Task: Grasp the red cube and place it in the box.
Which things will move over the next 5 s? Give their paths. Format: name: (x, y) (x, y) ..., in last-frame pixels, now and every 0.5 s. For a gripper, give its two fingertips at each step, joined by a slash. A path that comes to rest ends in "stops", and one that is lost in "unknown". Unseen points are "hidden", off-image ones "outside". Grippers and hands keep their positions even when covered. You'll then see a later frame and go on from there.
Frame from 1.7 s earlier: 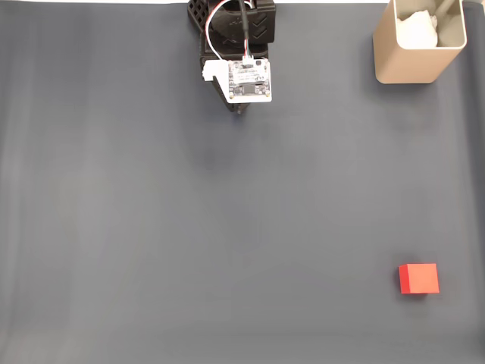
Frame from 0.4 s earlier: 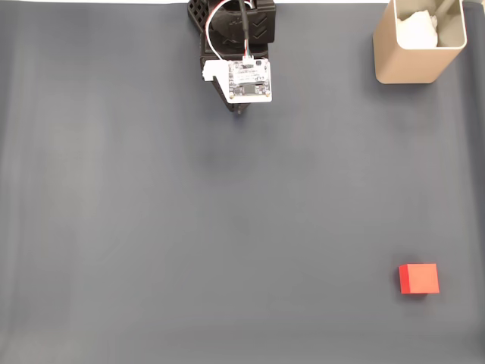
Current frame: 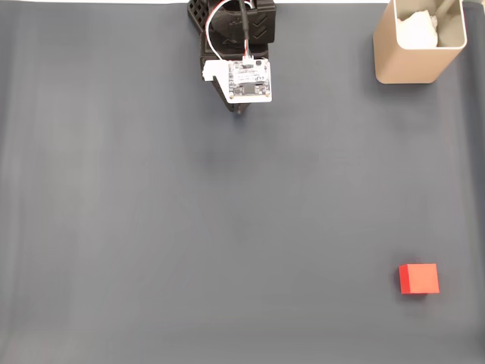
black robot gripper: (233, 111)/(239, 113) (233, 111)/(239, 113) (234, 121)/(242, 123) (237, 137)/(245, 138) (249, 142)/(258, 143) (268, 147)/(278, 147) (306, 150)/(316, 148) (347, 156)/(357, 152) (374, 178)/(384, 173) (391, 211)/(404, 205) (393, 239)/(415, 227)

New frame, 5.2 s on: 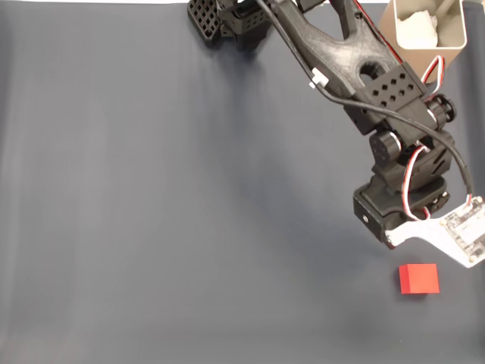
red cube: (419, 278) (419, 278) (419, 278) (419, 278) (419, 278) (426, 273) (431, 265) (432, 261) (431, 260) (430, 261) (427, 263)
black robot gripper: (393, 248)/(418, 234) (390, 259)/(429, 240) (395, 270)/(443, 246) (399, 281)/(446, 255) (402, 292)/(449, 264) (411, 287)/(458, 259) (418, 278)/(465, 250) (420, 274)/(465, 247) (415, 272)/(455, 247) (412, 272)/(449, 249) (412, 272)/(444, 253)

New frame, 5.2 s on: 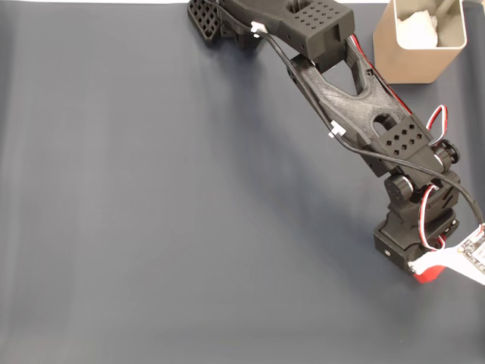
red cube: (426, 264) (424, 258) (421, 226) (432, 165) (442, 104) (453, 52) (453, 14) (444, 3) (440, 1) (447, 1) (437, 11)
black robot gripper: (412, 272)/(442, 254) (411, 268)/(440, 249) (407, 237)/(438, 218) (417, 179)/(445, 155) (427, 121)/(452, 91) (441, 70)/(460, 39) (444, 32)/(458, 7) (437, 20)/(449, 0) (434, 17)/(444, 0) (442, 17)/(451, 0) (443, 17)/(453, 0)

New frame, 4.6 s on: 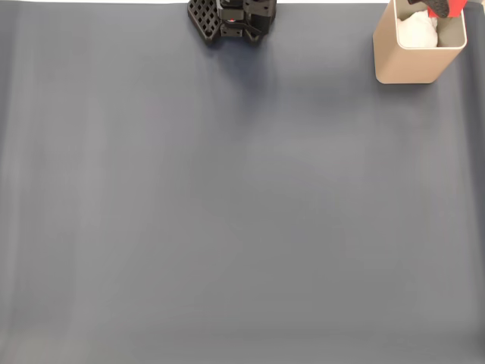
red cube: (448, 1) (434, 13) (420, 25) (409, 35) (409, 35) hidden hidden hidden (410, 34) stops
black robot gripper: (443, 17)/(452, 0) (443, 17)/(453, 0) (443, 17)/(453, 0) (443, 17)/(453, 0) (443, 18)/(453, 0) (438, 41)/(446, 25) (411, 88)/(418, 76) (335, 151)/(343, 145) (262, 156)/(271, 154) (233, 148)/(242, 148) (227, 137)/(236, 138)

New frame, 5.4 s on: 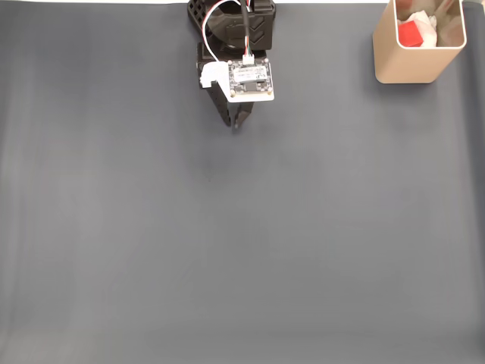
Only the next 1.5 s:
black robot gripper: (229, 126)/(236, 127) (229, 112)/(236, 114) stops

